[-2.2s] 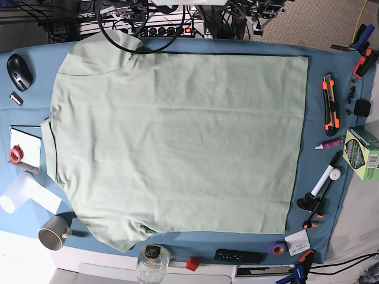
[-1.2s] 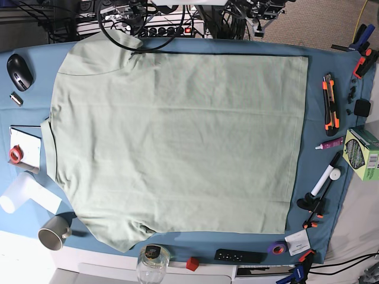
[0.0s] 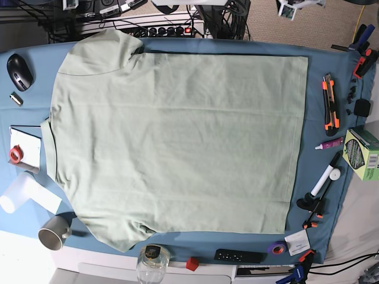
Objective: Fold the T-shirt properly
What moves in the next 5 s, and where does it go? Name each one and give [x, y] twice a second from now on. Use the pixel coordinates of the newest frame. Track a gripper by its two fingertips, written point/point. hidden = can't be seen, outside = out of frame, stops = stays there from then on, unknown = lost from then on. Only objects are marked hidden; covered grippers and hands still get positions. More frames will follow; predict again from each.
robot's left gripper: [281, 17]/[280, 16] [233, 9]/[232, 9] [250, 35]/[249, 34] [253, 38]/[251, 36] [263, 51]/[252, 42] [265, 51]/[255, 41] [285, 68]/[273, 61] [328, 72]/[318, 69] [328, 72]/[316, 71] [311, 73]/[300, 72] [299, 70]/[294, 69]
robot's right gripper: [67, 8]/[67, 8] [76, 38]/[76, 38] [45, 44]/[45, 44] [48, 46]/[38, 42] [73, 52]/[64, 48] [84, 58]/[77, 54] [88, 52]/[88, 51] stops

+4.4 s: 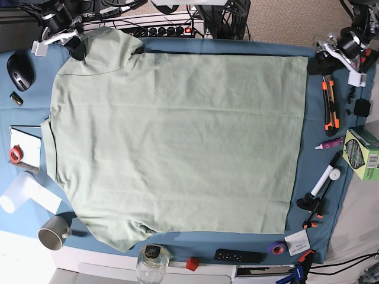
pale green T-shirt: [171, 140] [171, 140] [171, 140] [169, 131] [167, 122] [166, 114] [165, 111] [165, 107] [165, 114] [165, 122] [165, 130]
robot's left gripper: [320, 73]/[310, 74] [301, 71]/[292, 70] [297, 70]/[296, 70] [293, 58]/[292, 58] [289, 39]/[288, 39] [288, 25]/[287, 25] [282, 18]/[281, 18] [291, 26]/[290, 25] [293, 47]/[292, 46] [298, 83]/[297, 83] [297, 101]/[296, 101]
robot's right gripper: [89, 52]/[88, 52] [89, 52]/[88, 51] [90, 53]/[90, 53] [83, 41]/[83, 41] [73, 28]/[73, 28] [76, 13]/[75, 13] [76, 5]/[76, 5] [70, 10]/[69, 10] [77, 41]/[76, 41] [66, 81]/[65, 81] [79, 110]/[78, 110]

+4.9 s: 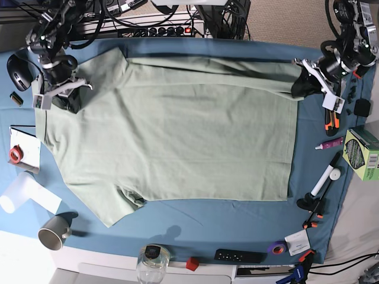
robot's left gripper: [295, 98]/[294, 97] [303, 103]/[302, 103] [314, 104]/[299, 101] [336, 97]/[321, 94] [341, 93]/[327, 89] [343, 94]/[328, 89] [342, 78]/[325, 77] [307, 75]/[291, 74] [297, 79]/[295, 79] [295, 77]/[294, 77] [301, 65]/[300, 64]
robot's right gripper: [81, 106]/[80, 106] [70, 109]/[69, 109] [68, 111]/[56, 106] [44, 70]/[37, 61] [59, 76]/[54, 67] [56, 85]/[52, 76] [58, 79]/[57, 78] [64, 84]/[64, 84] [65, 85]/[65, 84] [63, 76]/[62, 76] [63, 65]/[62, 64]

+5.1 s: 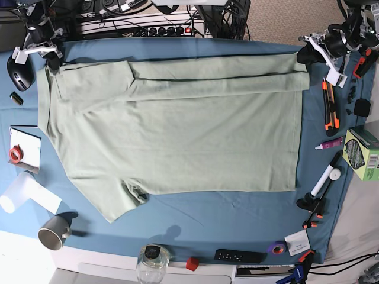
pale green T-shirt: [167, 127] [169, 117] [167, 105] [166, 103] [167, 104] [169, 107] [168, 105] [168, 108] [166, 105] [169, 122] [184, 150]
robot's left gripper: [301, 64]/[300, 64] [309, 60]/[308, 60] [310, 60]/[309, 59] [310, 60]/[309, 59] [310, 60]/[309, 59] [310, 60]/[309, 59] [310, 60]/[309, 60] [310, 60]/[309, 60] [310, 61]/[309, 60] [313, 88]/[312, 88] [343, 176]/[342, 175]
robot's right gripper: [63, 61]/[63, 60] [63, 46]/[62, 46] [61, 28]/[60, 28] [61, 30]/[60, 30] [49, 47]/[48, 47] [46, 66]/[46, 66] [52, 56]/[52, 56] [47, 60]/[47, 59] [44, 50]/[43, 50] [42, 90]/[42, 90] [50, 172]/[50, 171]

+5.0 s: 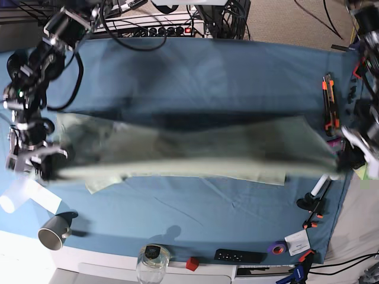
pale green T-shirt: [184, 150] [181, 203] [149, 177] [141, 167] [141, 167] [141, 167] [140, 167] [140, 167] [140, 167] [155, 149] [164, 136]
robot's left gripper: [343, 176]/[342, 175] outside [361, 173]/[361, 173] [324, 144]/[323, 144] [285, 179]/[276, 175] [247, 192]/[240, 191] [248, 196]/[240, 194] [230, 187]/[228, 187] [237, 189]/[236, 189] [285, 146]/[285, 146] [306, 115]/[305, 115]
robot's right gripper: [50, 172]/[50, 171] [15, 209]/[14, 209] [18, 129]/[17, 129] [25, 118]/[24, 117] [24, 116]/[23, 116] [23, 116]/[22, 115] [23, 116]/[22, 115] [23, 116]/[22, 115] [23, 116]/[22, 115] [44, 96]/[43, 96] [56, 70]/[55, 70]

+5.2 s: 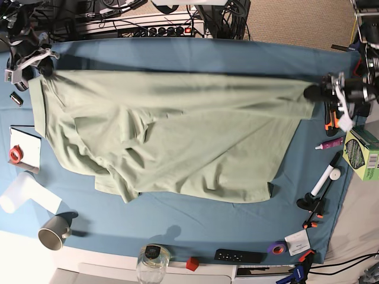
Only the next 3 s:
pale green T-shirt: [167, 132] [168, 125] stops
robot's left gripper: [306, 98]/[306, 98] [300, 72]/[300, 72] [307, 83]/[301, 80] [333, 52]/[327, 50] [281, 13]/[276, 12] [270, 16]/[260, 14] [269, 13]/[259, 11]
robot's right gripper: [52, 68]/[51, 68] [41, 69]/[40, 69] [59, 71]/[48, 70] [86, 53]/[76, 53] [100, 21]/[91, 20] [125, 26]/[115, 25] [126, 18]/[119, 17]

